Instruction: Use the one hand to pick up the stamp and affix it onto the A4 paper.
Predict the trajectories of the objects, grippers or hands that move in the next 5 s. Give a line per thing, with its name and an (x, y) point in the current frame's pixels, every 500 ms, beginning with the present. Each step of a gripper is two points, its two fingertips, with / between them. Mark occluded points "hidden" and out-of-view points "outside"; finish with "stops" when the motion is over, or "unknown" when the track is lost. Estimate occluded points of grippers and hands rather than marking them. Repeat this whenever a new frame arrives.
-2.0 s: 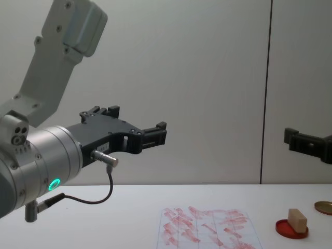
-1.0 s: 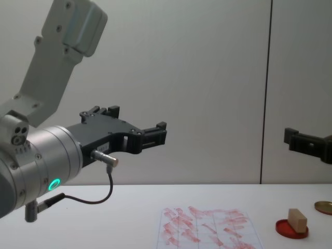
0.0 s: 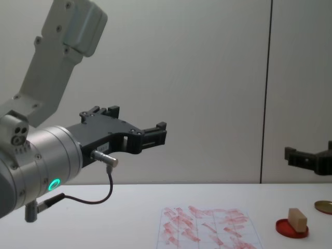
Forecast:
tan rectangular stamp: (297, 220) (297, 220) (297, 220) (297, 220) (297, 220) (296, 221) (293, 220) (289, 211) (271, 185) (241, 186) (215, 214)
robot's right gripper: (282, 155)/(323, 148) (285, 171)/(323, 168) (280, 185)/(316, 184) (273, 198)/(308, 198) (275, 210)/(302, 210) (284, 217)/(294, 217) (287, 220)/(295, 220) (284, 210)/(292, 210) (263, 175)/(271, 175) (228, 182)/(236, 181) (202, 213)/(211, 211)

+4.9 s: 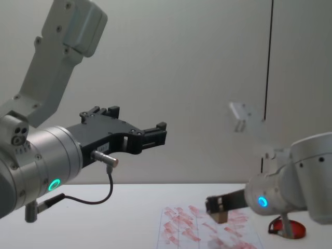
tan rectangular stamp: (217, 210) (207, 230) (206, 233) (205, 237) (205, 241) (205, 241) (211, 227) (220, 203) (229, 179) (251, 191) (273, 203)
robot's right gripper: (207, 205)/(215, 204) (196, 227)/(204, 225) (195, 230)/(203, 227) (195, 234)/(202, 231) (195, 240)/(203, 237) (196, 241)/(204, 239) (192, 232)/(199, 230) (189, 189)/(198, 187) (217, 177)/(225, 175) (254, 186)/(262, 185) (278, 199)/(286, 198)

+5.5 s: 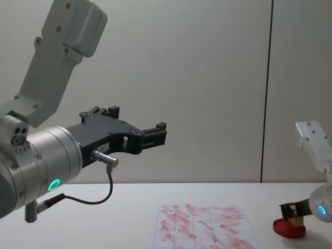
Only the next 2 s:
robot's right gripper: (285, 212)/(293, 211) (277, 213)/(295, 211) (266, 202)/(299, 197) (265, 170)/(300, 166) (279, 147)/(317, 142)

